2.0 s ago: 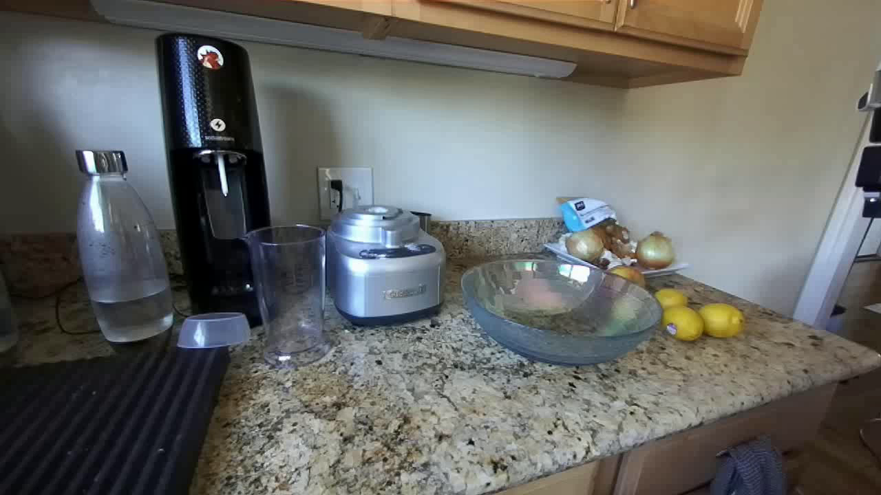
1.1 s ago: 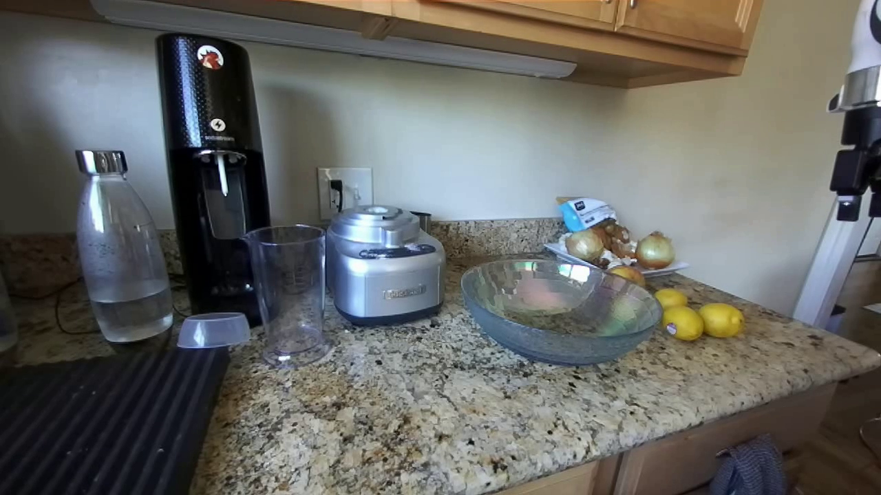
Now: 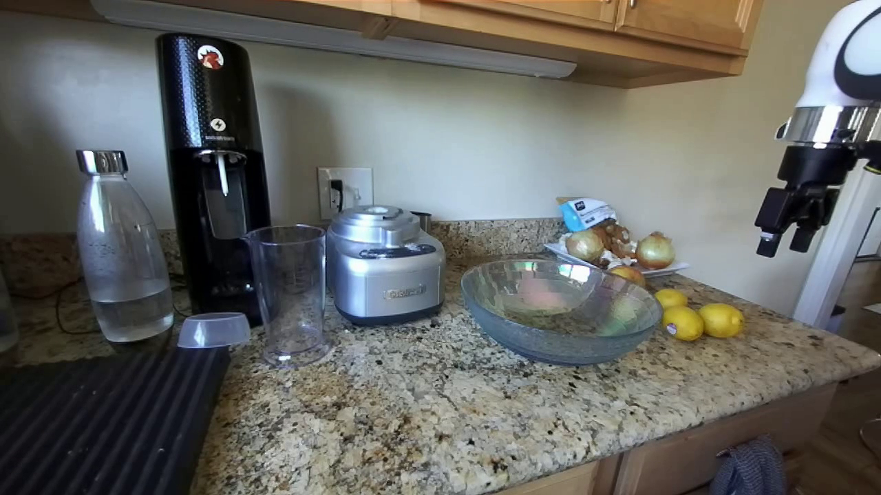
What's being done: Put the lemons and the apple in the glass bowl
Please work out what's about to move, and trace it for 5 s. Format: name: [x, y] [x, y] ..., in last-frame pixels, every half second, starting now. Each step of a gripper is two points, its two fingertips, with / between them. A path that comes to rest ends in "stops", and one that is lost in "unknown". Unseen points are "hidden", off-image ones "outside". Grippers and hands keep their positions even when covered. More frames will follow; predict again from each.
yellow lemon: [720, 320] [720, 320] [720, 320] [720, 320] [720, 320] [716, 289] [706, 262] [650, 253] [613, 275] [582, 304] [562, 329]
gripper: [796, 249]/[767, 255] [762, 269]/[743, 278] [734, 297]/[721, 311] [725, 314]/[715, 331] [720, 319]/[714, 331] [730, 300]/[724, 311] [707, 259]/[701, 270] [649, 248]/[645, 260] [594, 278]/[594, 290] [574, 302]/[575, 315] [580, 289]/[583, 306]

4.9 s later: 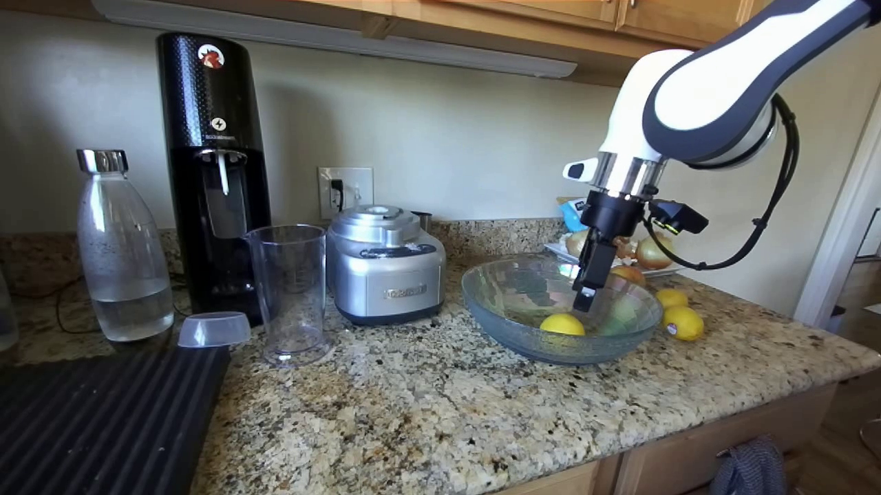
yellow lemon with sticker: [681, 323] [681, 323] [681, 323] [681, 323] [681, 323] [682, 323] [682, 323] [684, 323] [686, 313] [688, 276] [655, 253]
gripper: [578, 292]/[580, 309] [611, 259]/[610, 272] [654, 238]/[647, 250] [705, 263]/[691, 276] [722, 292]/[703, 303] [712, 313]/[687, 320] [700, 321]/[672, 325] [694, 330]/[675, 333] [694, 326]/[677, 329] [698, 282]/[684, 287] [659, 252]/[649, 260]

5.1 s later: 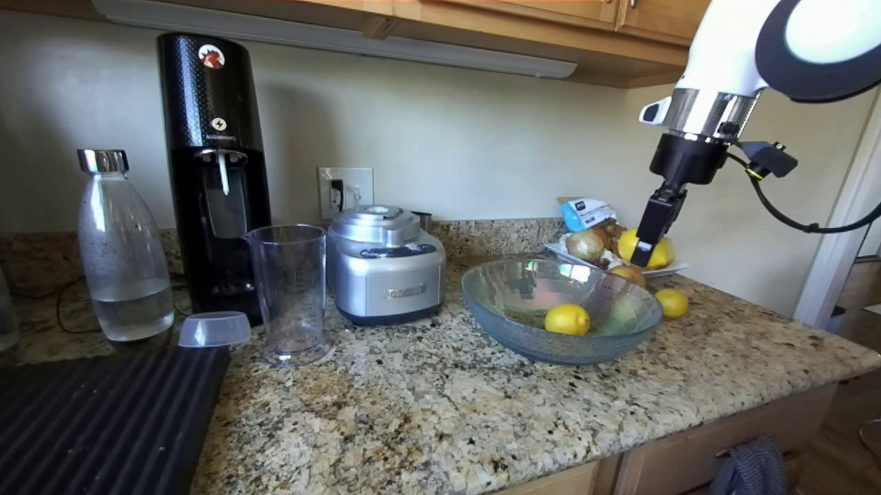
yellow lemon with sticker: [644, 249] [598, 279] [566, 313] [547, 333] stops
gripper: [646, 254]/[638, 263] [593, 285]/[593, 297] [564, 317]/[568, 331] [552, 320]/[559, 340] [575, 271]/[582, 285] [611, 228]/[608, 238] [664, 232]/[650, 241] [693, 258]/[676, 268] [691, 288]/[676, 299] [683, 301]/[669, 313] [672, 309]/[663, 316]

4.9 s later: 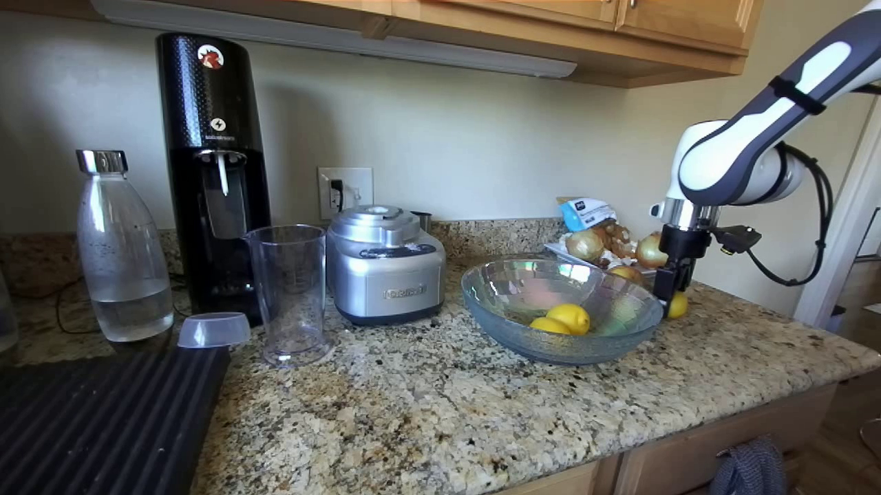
yellow lemon: [669, 304] [674, 295] [684, 249] [656, 240] [614, 258] [577, 287] [568, 309] [582, 323] [589, 330] stops
gripper: [673, 308]/[662, 316] [676, 302]/[669, 309] [689, 255]/[684, 263] [655, 235]/[654, 244] [605, 266]/[606, 278] [566, 303]/[569, 317] [551, 291]/[554, 312] [577, 258]/[578, 276] [615, 222]/[605, 236] [661, 225]/[638, 235] [677, 251]/[643, 258]

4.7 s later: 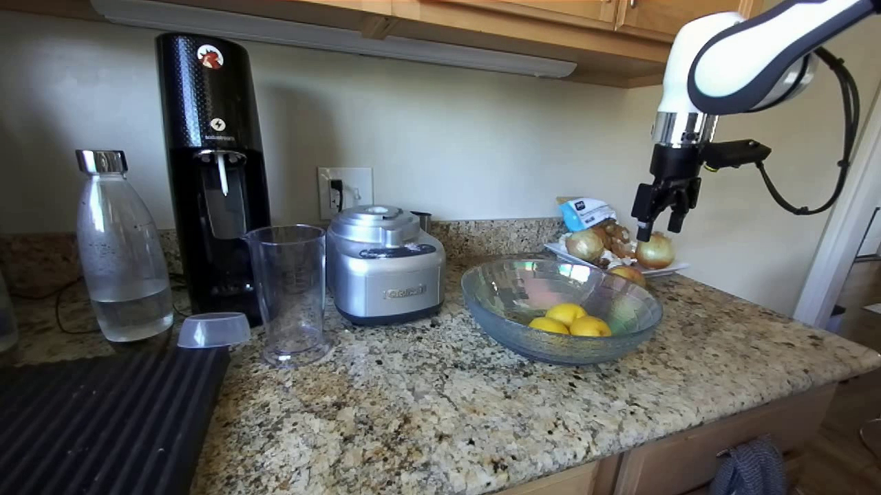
red-yellow apple: [625, 283] [625, 283] [625, 283] [625, 283] [625, 283] [629, 283] [629, 284] [628, 279] [612, 266] [593, 252] [571, 252]
gripper: [672, 231]/[644, 240] [676, 260]/[639, 265] [657, 268]/[619, 270] [643, 275]/[606, 275] [641, 275]/[604, 276] [647, 282]/[613, 288] [642, 289]/[611, 296] [640, 287]/[610, 293] [633, 252]/[604, 258] [607, 235]/[583, 243] [574, 260]/[557, 272]

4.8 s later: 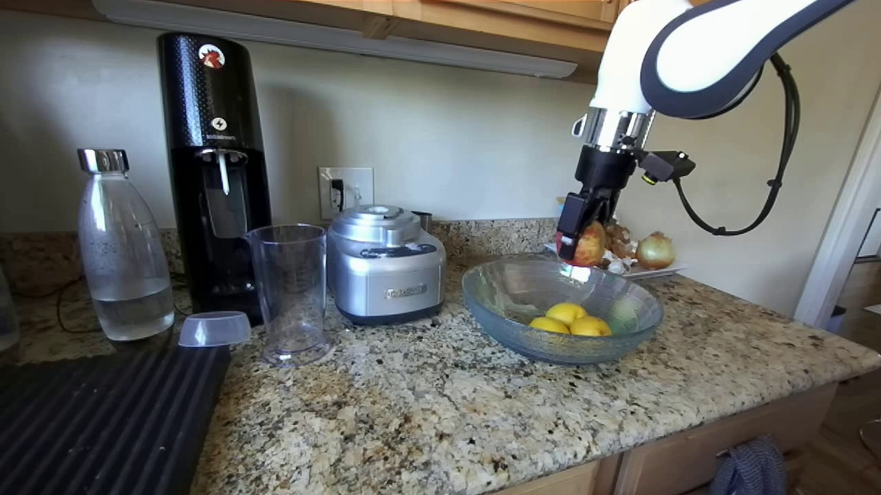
red-yellow apple: [581, 243] [556, 265] [531, 287] [516, 305] stops
gripper: [587, 248]/[566, 258] [559, 280]/[546, 296] [533, 293]/[523, 309] [531, 294]/[521, 311] [550, 266]/[542, 282] [585, 225]/[577, 238] [641, 215]/[633, 226] [685, 236]/[678, 247] [686, 259]/[683, 272] [665, 279]/[668, 291] [643, 289]/[655, 302]

